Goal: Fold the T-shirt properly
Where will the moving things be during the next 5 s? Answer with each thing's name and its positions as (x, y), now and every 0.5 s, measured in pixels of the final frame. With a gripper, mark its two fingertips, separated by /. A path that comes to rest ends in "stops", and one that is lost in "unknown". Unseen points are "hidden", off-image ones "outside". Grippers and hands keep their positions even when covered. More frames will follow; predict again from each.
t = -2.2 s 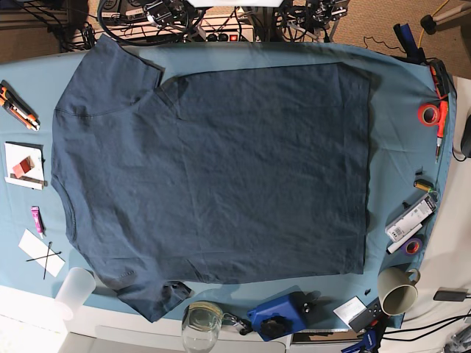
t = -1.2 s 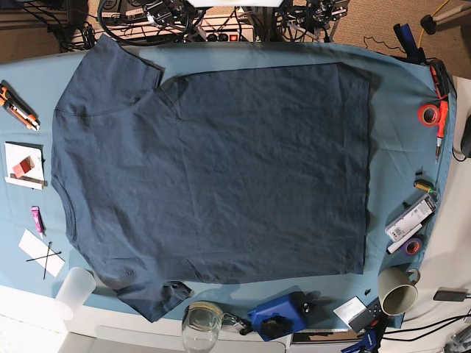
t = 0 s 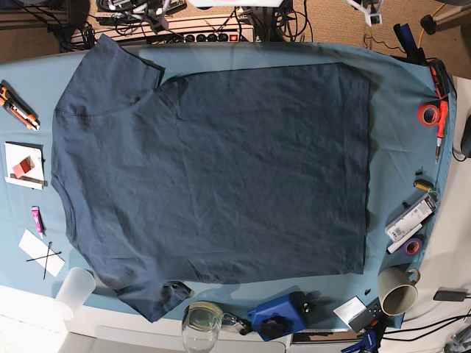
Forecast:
robot's left gripper: (359, 9)/(359, 9) (377, 3)/(377, 3) (380, 30)/(379, 30) (380, 44)/(379, 44) (380, 45)/(379, 45) (380, 45)/(379, 45) (381, 46)/(380, 46) (381, 49)/(380, 49) (384, 74)/(372, 73) (369, 83)/(357, 84) (364, 85)/(354, 87)
robot's right gripper: outside outside (127, 10)/(127, 10) (111, 30)/(92, 39) (101, 47)/(82, 51) (81, 62)/(65, 62) (82, 74)/(69, 71) (113, 65)/(101, 64) (116, 61)/(105, 59) stops

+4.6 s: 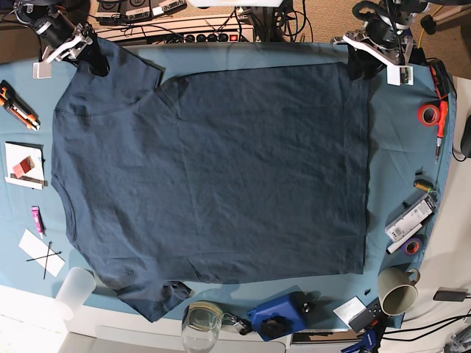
dark blue T-shirt: (206, 176) (206, 176) (206, 176) (206, 170) (205, 163) (209, 152) (213, 148) (213, 159) (213, 170) (213, 180) (213, 186)
robot's left gripper: (364, 81)/(353, 81) (371, 84)/(361, 85) (357, 79)/(350, 81) (358, 92)/(356, 93) (359, 79)/(358, 79) (384, 59)/(383, 60) (384, 76)/(383, 76) (390, 96)/(389, 97) (380, 131)/(379, 131) (379, 159)/(377, 159) (378, 186)/(377, 186)
robot's right gripper: (116, 60)/(105, 59) (115, 59)/(104, 58) (115, 59)/(104, 58) (110, 56)/(110, 56) (100, 39)/(100, 38) (88, 33)/(88, 33) (87, 47)/(86, 47) (75, 79)/(74, 79) (79, 111)/(79, 111) (78, 140)/(77, 140) (92, 157)/(91, 157)

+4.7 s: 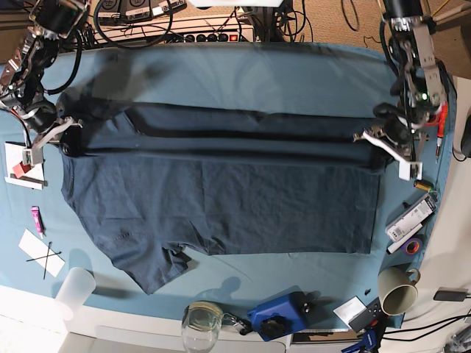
robot's left gripper: (380, 171)/(378, 171) (377, 188)/(376, 188) (378, 190)/(377, 190) (378, 194)/(377, 194) (391, 209)/(380, 209) (393, 200)/(381, 200) (387, 143)/(374, 139) (373, 126)/(359, 124) (370, 126)/(357, 124) (370, 128)/(357, 126) (378, 142)/(359, 140)
robot's right gripper: (80, 145)/(79, 145) (95, 174)/(94, 174) (95, 183)/(94, 183) (94, 185)/(94, 185) (91, 190)/(86, 189) (70, 197)/(60, 195) (39, 182)/(29, 177) (50, 130)/(40, 125) (70, 133)/(64, 127) (79, 133)/(74, 127) (79, 134)/(74, 128)

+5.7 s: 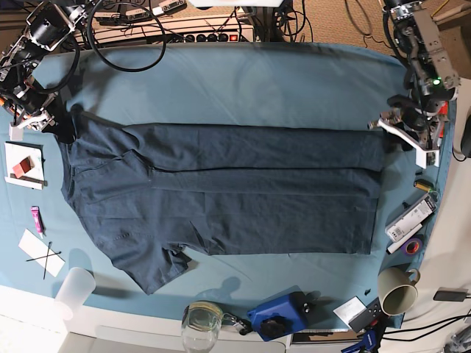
dark blue T-shirt: (213, 192) (213, 192) (214, 192) (214, 192) (213, 182) (211, 162) (210, 149) (210, 143) stops
robot's left gripper: (402, 152)/(386, 154) (391, 154)/(377, 157) (378, 152)/(366, 155) (372, 151)/(371, 151) (375, 142)/(374, 142) (380, 115)/(379, 115) (380, 95)/(379, 95) (381, 94)/(379, 94) (395, 88)/(382, 86) (403, 129)/(388, 125) (408, 157)/(393, 155)
robot's right gripper: (80, 134)/(75, 128) (80, 134)/(75, 128) (89, 138)/(84, 133) (98, 142)/(97, 142) (84, 134)/(84, 133) (75, 124)/(75, 123) (75, 104)/(74, 103) (75, 103)/(74, 102) (58, 111)/(56, 108) (13, 140)/(12, 137) (31, 182)/(27, 179)

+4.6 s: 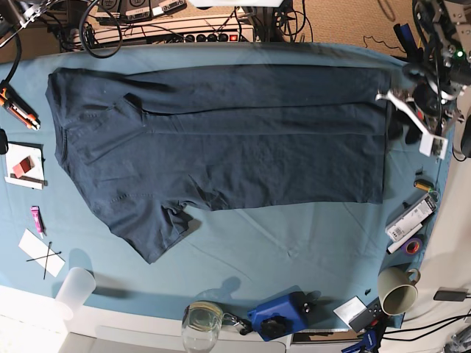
dark blue T-shirt: (210, 143) (210, 143) (210, 143) (211, 142) (213, 140) (214, 138) stops
robot's left gripper: (406, 143)/(391, 140) (409, 158)/(392, 157) (408, 161)/(392, 160) (406, 159)/(390, 158) stops
robot's right gripper: (11, 147)/(10, 144) (42, 191)/(36, 187) (77, 221)/(62, 222) (95, 194)/(79, 194) (103, 179)/(102, 179) (91, 152)/(90, 152) (89, 136)/(88, 137) (63, 171)/(55, 173) (75, 199)/(65, 200) (94, 201)/(86, 199) (115, 201)/(107, 198)

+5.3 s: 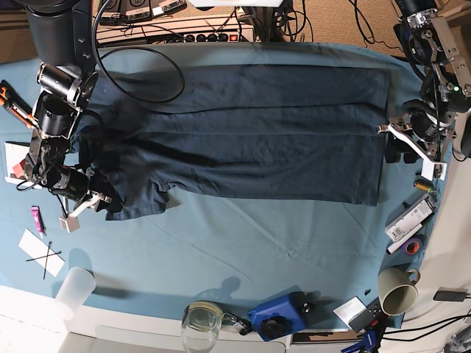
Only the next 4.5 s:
dark blue T-shirt: (215, 135) (215, 135) (215, 135) (215, 135) (214, 135) (214, 131) (214, 126) (214, 121) (214, 114) (214, 108)
robot's left gripper: (406, 164)/(389, 163) (392, 191)/(377, 191) (377, 195)/(363, 195) (364, 191)/(363, 191) (361, 182)/(360, 182) (369, 189)/(369, 189) (378, 189)/(378, 189) (386, 162)/(385, 162) (395, 147)/(394, 147) (392, 128)/(391, 128)
robot's right gripper: (125, 194)/(118, 191) (125, 194)/(118, 191) (116, 190)/(110, 187) (115, 184)/(114, 184) (100, 209)/(100, 209) (101, 218)/(100, 218) (98, 192)/(97, 192) (84, 171)/(83, 171) (86, 147)/(85, 148) (70, 126)/(69, 126)

